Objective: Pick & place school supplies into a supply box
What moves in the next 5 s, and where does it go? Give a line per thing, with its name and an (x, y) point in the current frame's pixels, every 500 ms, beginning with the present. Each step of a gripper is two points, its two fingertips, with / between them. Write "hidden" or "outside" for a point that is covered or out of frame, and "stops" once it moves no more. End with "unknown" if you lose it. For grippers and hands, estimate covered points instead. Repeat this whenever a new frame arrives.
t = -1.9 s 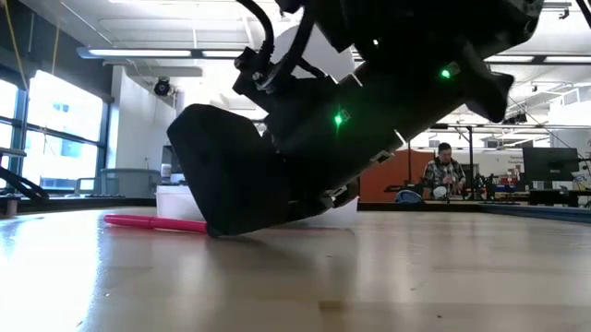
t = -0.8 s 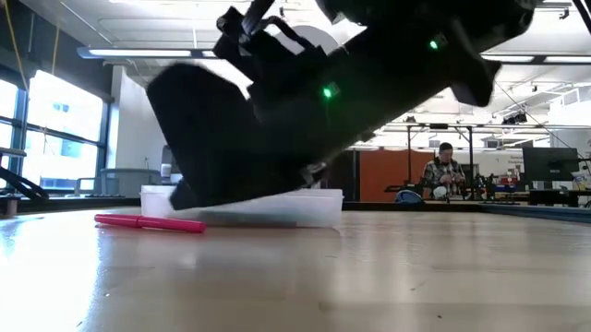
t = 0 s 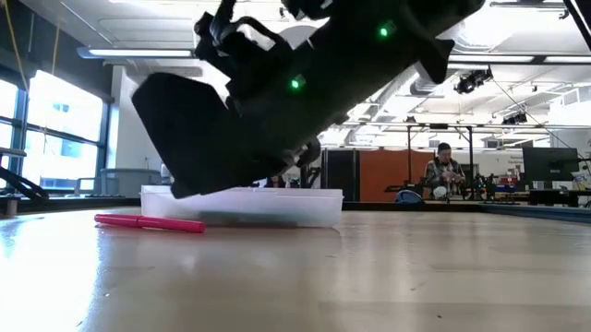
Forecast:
pink marker pen: (150, 222) (150, 222) (111, 225) (109, 229) (107, 233) (147, 197) (197, 151) hidden hidden hidden hidden
translucent supply box with pink lid: (242, 207) (242, 207) (230, 206) (235, 206) (240, 207) stops
robot's left gripper: outside outside outside outside outside outside outside outside outside (159, 5)/(162, 3) (183, 130)/(184, 130)
robot's right gripper: (176, 190)/(197, 187) (179, 227)/(199, 220) (170, 238)/(171, 237) (198, 265)/(200, 262) (186, 262)/(199, 247) (204, 231)/(206, 229) (256, 145)/(256, 145) (283, 188)/(285, 185) (311, 121)/(313, 117) (367, 60)/(367, 60) (367, 141)/(369, 141)

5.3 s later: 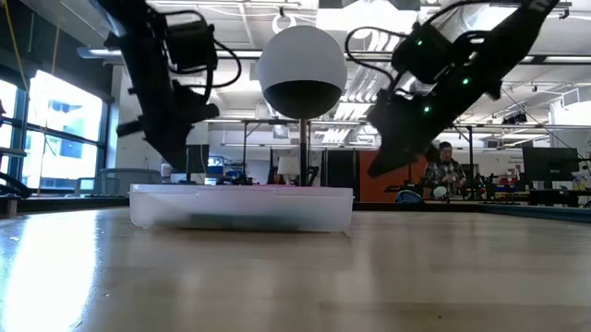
translucent supply box with pink lid: (241, 207) (241, 207) (235, 205) (220, 207) (206, 209) (192, 211) (201, 210) (211, 210) (220, 202) (251, 180) (286, 192)
robot's left gripper: (180, 168)/(180, 168) (191, 208)/(191, 208) (209, 202)/(210, 202) (202, 191)/(202, 191) (220, 153)/(220, 152) (171, 98)/(171, 98) outside (65, 222)/(65, 222) (89, 223)/(89, 223) (116, 217)/(116, 217) (189, 189)/(189, 188)
robot's right gripper: (368, 174)/(368, 174) (341, 215)/(341, 215) (329, 210)/(329, 210) (323, 177)/(323, 177) (313, 163)/(313, 163) (355, 199)/(355, 199) (350, 199)/(350, 199) (335, 220)/(335, 220) (323, 203)/(323, 203) (310, 167)/(310, 167) (292, 135)/(292, 135)

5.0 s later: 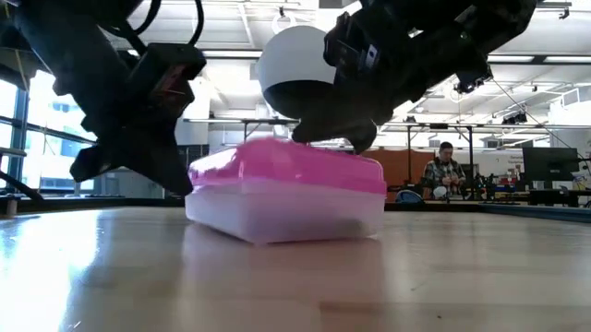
robot's left gripper: (189, 189)/(189, 188) (170, 155)/(170, 155) (214, 152)/(214, 152) (202, 183)/(203, 183) (174, 180)/(175, 179) (232, 107)/(232, 107) (244, 139)/(245, 138) (250, 127)/(251, 127) outside outside (140, 4)/outside
robot's right gripper: (292, 135)/(292, 135) (307, 117)/(307, 117) (334, 122)/(334, 122) (374, 204)/(374, 204) (391, 209)/(391, 209) (366, 87)/(366, 87) (357, 163)/(357, 163) (355, 108)/(355, 108) (449, 3)/(449, 3) (497, 33)/(497, 33) (503, 13)/(503, 13)

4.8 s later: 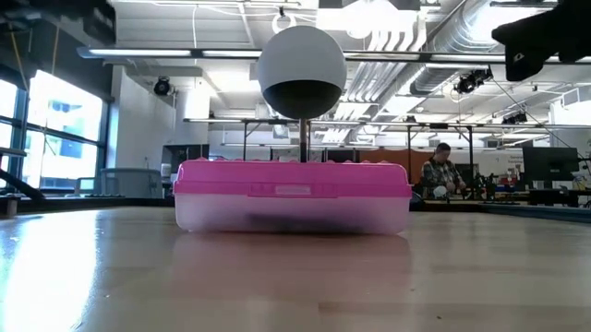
robot's left gripper: outside (133, 19)/(129, 14) (145, 69)/(142, 65) (143, 75)/(139, 72) stops
robot's right gripper: (499, 28)/(499, 28) (485, 48)/(485, 48) stops

